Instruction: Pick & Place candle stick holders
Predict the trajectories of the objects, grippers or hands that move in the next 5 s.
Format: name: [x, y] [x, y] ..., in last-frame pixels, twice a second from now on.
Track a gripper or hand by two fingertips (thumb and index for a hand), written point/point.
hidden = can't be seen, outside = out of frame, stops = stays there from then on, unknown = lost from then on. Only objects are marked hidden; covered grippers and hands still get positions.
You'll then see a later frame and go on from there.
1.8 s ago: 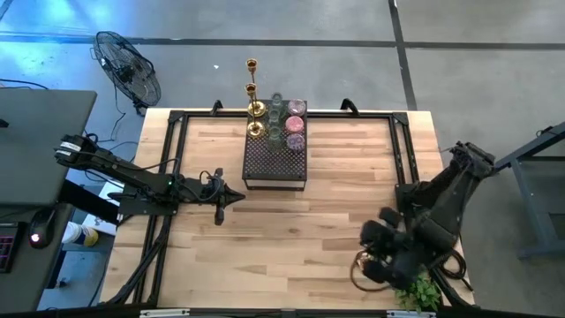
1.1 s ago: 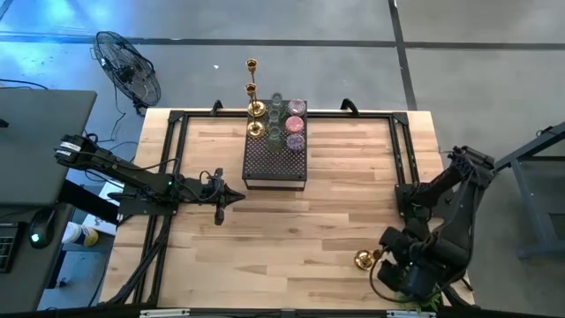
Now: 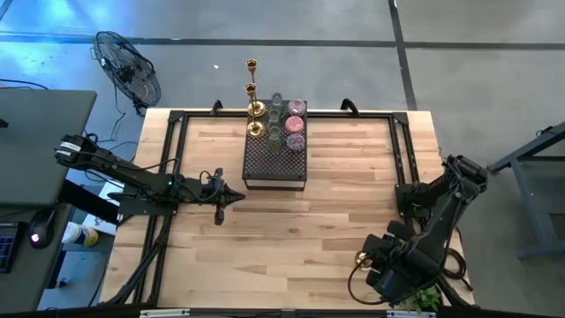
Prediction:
short gold candlestick holder: [367, 259] [327, 253] [273, 226] [269, 213] [270, 211] [271, 209] [271, 208] [271, 208] [271, 211] [257, 192] [250, 157]
robot's left gripper: [245, 197]/[245, 197] [245, 197]/[245, 197] [245, 196]/[245, 197] [245, 197]/[245, 197] [248, 201]/[248, 201] [250, 210]/[250, 210] [260, 206]/[262, 213] [272, 200]/[277, 212] [279, 200]/[280, 203] [264, 197]/[264, 198] [259, 144]/[259, 144]
robot's right gripper: [374, 257]/[378, 248] [338, 249]/[340, 240] [275, 220]/[275, 210] [269, 208]/[269, 198] [263, 211]/[263, 195] [287, 217]/[287, 216] [306, 218]/[306, 218] [310, 218]/[310, 218] stops

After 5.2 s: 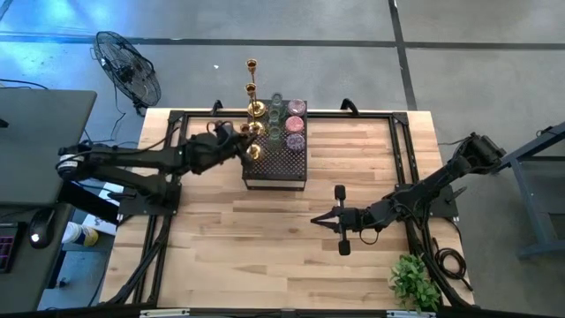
robot's left gripper: [257, 134]/[258, 134] [260, 130]/[260, 131] [258, 128]/[258, 128] [258, 127]/[258, 127] [258, 126]/[260, 128] [257, 124]/[262, 129] [247, 137]/[252, 146] [243, 166]/[243, 166] [229, 158]/[229, 158] [218, 160]/[218, 160] [222, 162]/[222, 162]
robot's right gripper: [311, 221]/[311, 221] [311, 221]/[311, 221] [311, 221]/[311, 221] [311, 222]/[311, 221] [311, 222]/[311, 221] [311, 222]/[311, 221] [311, 222]/[311, 222] [326, 201]/[326, 201] [353, 166]/[353, 166] [358, 154]/[358, 154] [356, 153]/[356, 153]

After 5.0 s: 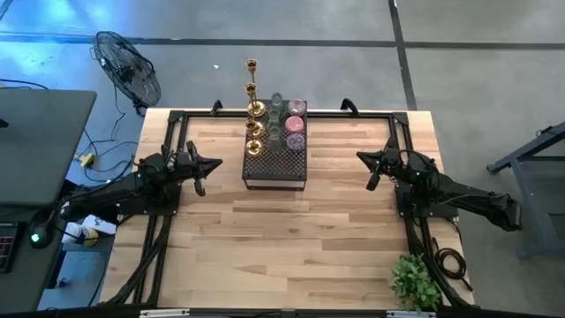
human hand: outside outside outside [17, 272]/[20, 255] [21, 244]/[27, 232] [23, 229]/[31, 218] stops

